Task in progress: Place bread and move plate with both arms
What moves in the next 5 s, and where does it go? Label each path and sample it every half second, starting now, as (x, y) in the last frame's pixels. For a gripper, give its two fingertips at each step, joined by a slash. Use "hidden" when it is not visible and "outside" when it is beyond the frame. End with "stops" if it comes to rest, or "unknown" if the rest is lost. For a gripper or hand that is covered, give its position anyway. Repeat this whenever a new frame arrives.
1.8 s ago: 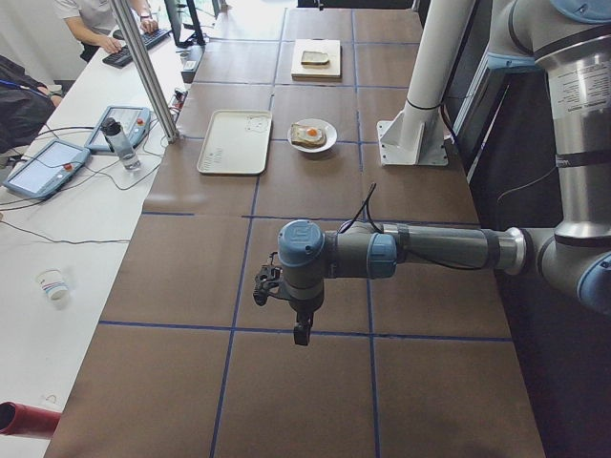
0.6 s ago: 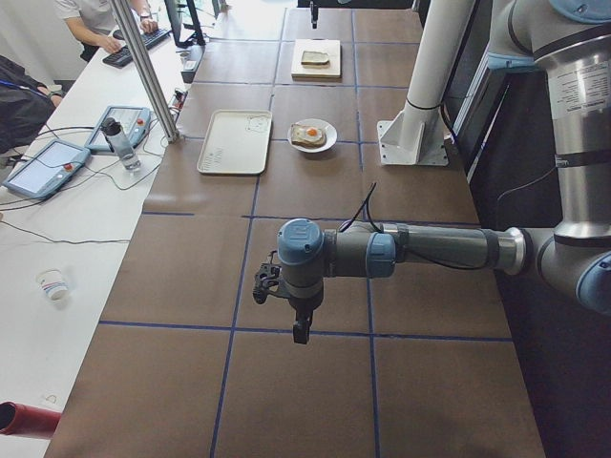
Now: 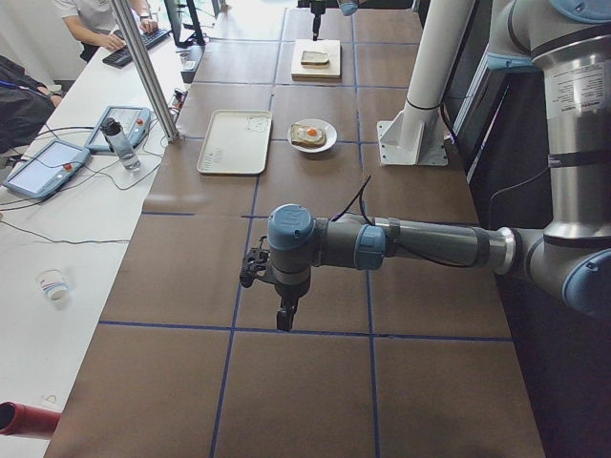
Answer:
plain bread slice: (315, 58) (315, 58) (315, 58) (315, 58) (315, 58) (315, 58) (316, 60) (317, 62) (311, 67) (301, 75) (302, 98)
robot's right gripper: (316, 44)/(317, 40) (317, 52)/(319, 48) (319, 55)/(321, 51) (320, 58)/(322, 54) (321, 60)/(322, 56) (321, 59)/(322, 58) (321, 59)/(321, 58) (322, 58)/(322, 58) (317, 55)/(317, 55) (307, 74)/(307, 74) (313, 106)/(313, 106)

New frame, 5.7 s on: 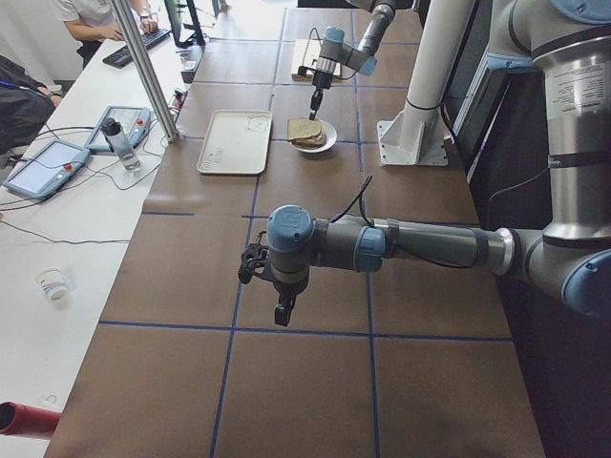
robot's left gripper: (286, 320)/(296, 287) (285, 319)/(295, 286) (285, 320)/(295, 287) (285, 320)/(295, 288) (281, 316)/(292, 283) (267, 296)/(278, 264) (262, 274)/(275, 244) (274, 237)/(283, 209) (290, 188)/(293, 163) (309, 164)/(308, 141) (316, 160)/(313, 137)
robot's right gripper: (312, 121)/(312, 121) (313, 122)/(313, 122) (316, 123)/(316, 123) (315, 123)/(315, 122) (305, 111)/(307, 108) (290, 86)/(292, 80) (293, 55)/(290, 46) (305, 28)/(299, 20) (319, 10)/(312, 4) (323, 10)/(318, 3) (323, 10)/(318, 3)

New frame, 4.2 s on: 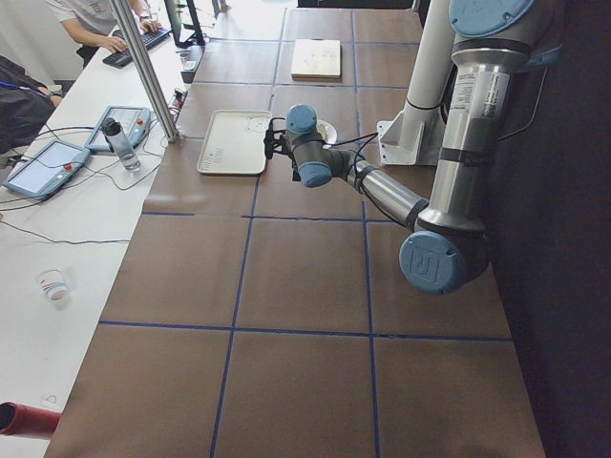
plain bread slice: (308, 132) (308, 132) (308, 132) (308, 132) (308, 132) (308, 132) (308, 130) (301, 125) (290, 119) (279, 112) (263, 114)
white round plate: (312, 135) (312, 135) (312, 135) (312, 135) (312, 135) (312, 135) (312, 134) (305, 129) (293, 123) (282, 116) (266, 118)
toast with fried egg: hidden hidden (308, 135) (308, 135) (308, 135) (308, 135) (308, 134) (301, 130) (290, 123) (279, 117) (263, 119)
robot's left gripper: (296, 178)/(297, 153) (312, 162)/(310, 138) (316, 159)/(313, 136) (318, 156)/(315, 136) (318, 155)/(315, 140) (320, 153)/(319, 144) (320, 149)/(319, 143) (320, 143)/(319, 142) (316, 133)/(316, 132) (294, 127)/(294, 126) (262, 129)/(262, 128)

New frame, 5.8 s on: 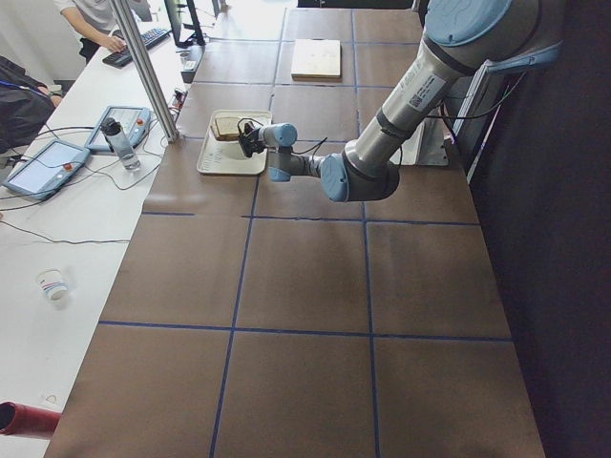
robot's left gripper: (246, 140)/(246, 139) (242, 144)/(239, 137) (246, 158)/(238, 136) (259, 175)/(256, 151) (273, 210)/(281, 188) (280, 257)/(294, 233) (311, 318)/(319, 287) (320, 334)/(327, 301) (326, 341)/(332, 307) stops

